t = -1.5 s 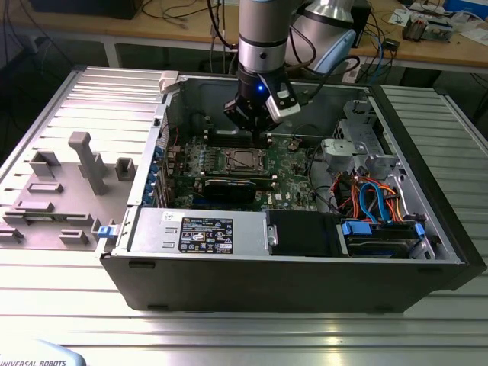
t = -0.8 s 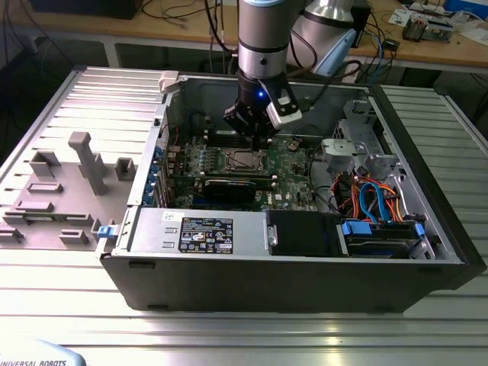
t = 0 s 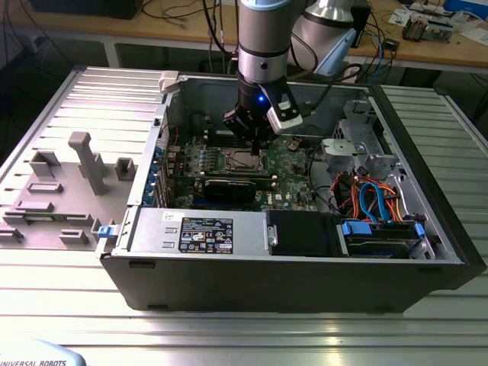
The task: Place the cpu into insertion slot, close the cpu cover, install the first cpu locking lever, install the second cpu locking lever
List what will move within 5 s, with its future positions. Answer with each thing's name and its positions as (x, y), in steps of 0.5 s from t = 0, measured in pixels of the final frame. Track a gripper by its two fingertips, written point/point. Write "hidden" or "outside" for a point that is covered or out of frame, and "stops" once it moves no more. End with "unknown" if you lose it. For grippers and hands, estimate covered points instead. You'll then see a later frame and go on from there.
gripper: (256, 153)/(256, 153) (256, 154)/(256, 154) (256, 154)/(256, 154) (256, 155)/(256, 155) (256, 156)/(256, 156) (256, 157)/(256, 157) (256, 158)/(256, 158) (256, 158)/(256, 158) (256, 159)/(255, 159) (253, 160)/(253, 160) (252, 166)/(252, 166)

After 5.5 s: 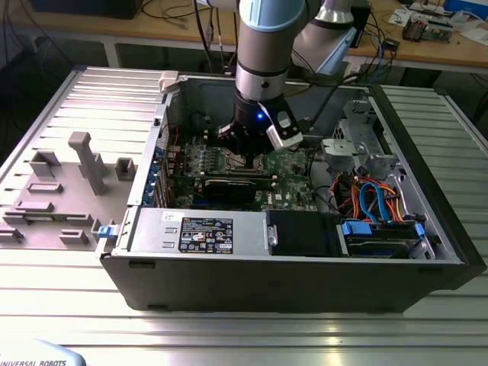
gripper: (248, 166)/(248, 166) (242, 165)/(242, 165) (241, 166)/(241, 166) (238, 167)/(238, 167) (236, 168)/(235, 168) (235, 168)/(235, 168) (232, 169)/(231, 169) (229, 170)/(229, 170) stops

